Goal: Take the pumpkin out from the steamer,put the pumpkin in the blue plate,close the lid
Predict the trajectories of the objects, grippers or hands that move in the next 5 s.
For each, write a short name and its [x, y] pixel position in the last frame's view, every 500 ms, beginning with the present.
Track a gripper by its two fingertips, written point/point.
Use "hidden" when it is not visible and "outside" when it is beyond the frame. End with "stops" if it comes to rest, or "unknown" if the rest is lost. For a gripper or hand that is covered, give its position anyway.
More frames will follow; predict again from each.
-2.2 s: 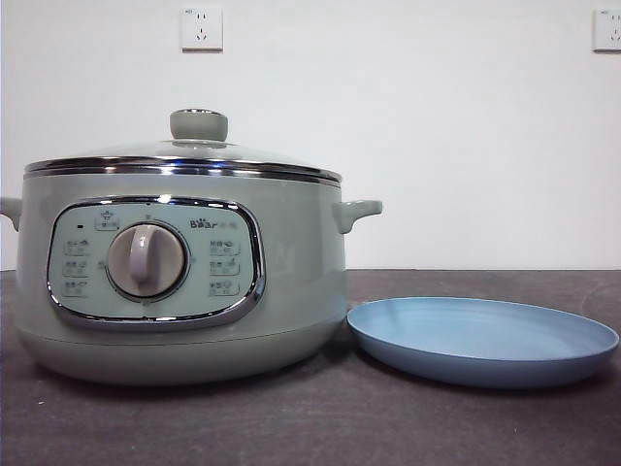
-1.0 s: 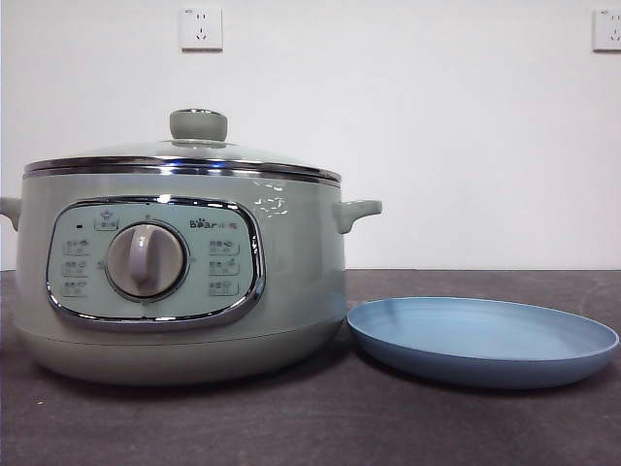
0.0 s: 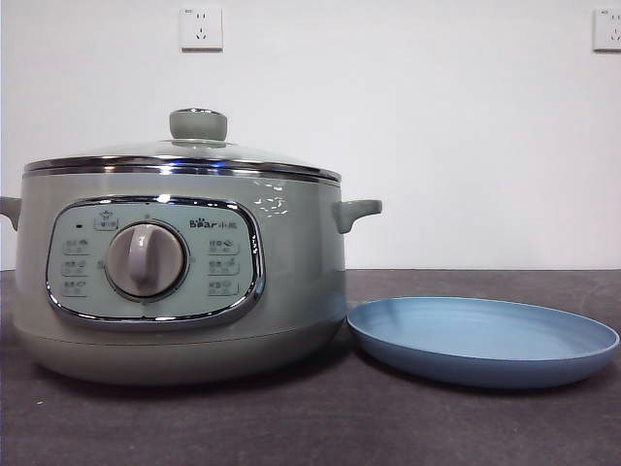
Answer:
glass lid with knob: [183, 152] [183, 152] [183, 152] [183, 152] [183, 152] [183, 152] [172, 119] [124, 28] hidden hidden hidden
left gripper: outside [41, 25]/[84, 0] [116, 54]/[171, 24] [169, 113]/[230, 85] [181, 140]/[239, 122] [181, 141]/[230, 131] [167, 102]/[216, 92] outside outside outside outside
right gripper: outside outside outside outside outside outside outside [500, 0]/[558, 38] [395, 0]/[459, 53] [249, 35]/[327, 88] [156, 161]/[239, 176]

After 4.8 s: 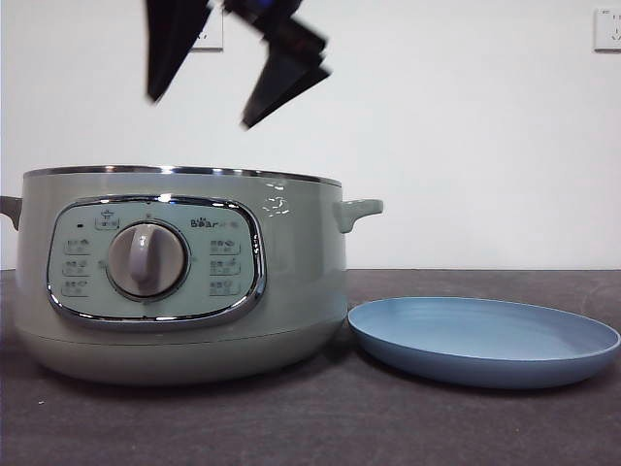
glass lid with knob: hidden hidden hidden hidden [85, 0] [92, 0] [99, 21] [143, 95] [179, 142] [186, 153] [186, 153]
orange pumpkin: hidden hidden [267, 135] [532, 113] [485, 250] [491, 308] [503, 316] stops
left gripper: outside outside outside outside outside outside outside [167, 100]/[217, 99] [180, 121]/[231, 119] [183, 140]/[239, 132] [154, 56]/[206, 37]
right gripper: [153, 100]/[245, 125] [161, 259]/[229, 259] [212, 141]/[301, 134] [468, 142]/[565, 110] [426, 263]/[516, 238] [425, 316]/[520, 297] [438, 238]/[537, 235] [461, 99]/[560, 116] [475, 53]/[574, 77] [480, 55]/[579, 79] [488, 63]/[583, 83]

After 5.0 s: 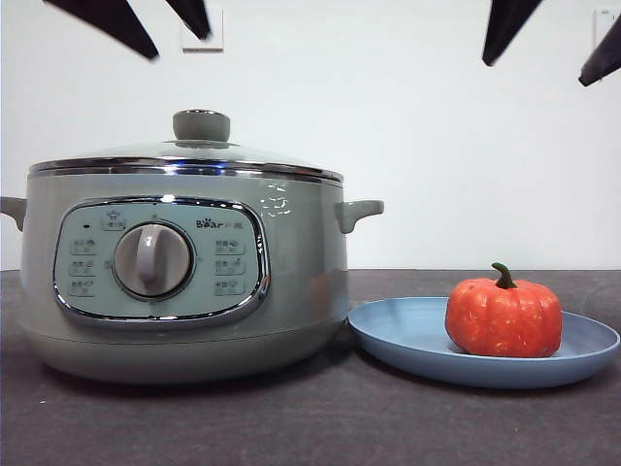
right gripper: [488, 63]/[583, 83] outside [504, 0]/[560, 18] [500, 0]/[558, 23] [500, 0]/[558, 23] [500, 0]/[558, 23] [500, 0]/[558, 23] [500, 0]/[558, 23] [500, 0]/[558, 23] outside outside

